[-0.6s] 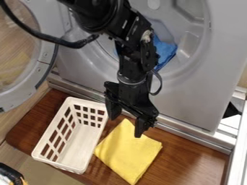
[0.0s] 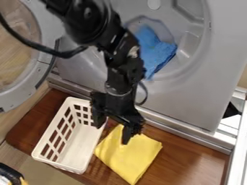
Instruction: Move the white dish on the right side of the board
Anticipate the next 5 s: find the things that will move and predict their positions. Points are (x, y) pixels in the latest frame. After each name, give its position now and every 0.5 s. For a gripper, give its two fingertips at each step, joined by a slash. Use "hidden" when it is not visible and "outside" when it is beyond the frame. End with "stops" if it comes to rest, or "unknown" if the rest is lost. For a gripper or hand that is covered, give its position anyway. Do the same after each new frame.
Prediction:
white plastic basket: (71, 135) (71, 135) (71, 135) (75, 135) (78, 135) (111, 134) (164, 154) (183, 162) (194, 167) stops
yellow folded cloth: (128, 151) (128, 151) (128, 151) (132, 153) (135, 154) stops
black robot gripper: (98, 128)/(124, 144) (94, 133)/(114, 145) (89, 138)/(104, 146) (94, 137)/(105, 143) (99, 137)/(106, 141) (137, 138)/(144, 143) (191, 163)/(200, 168) (206, 177)/(215, 179) (211, 184)/(228, 184) (203, 178)/(237, 183) (201, 157)/(239, 172)

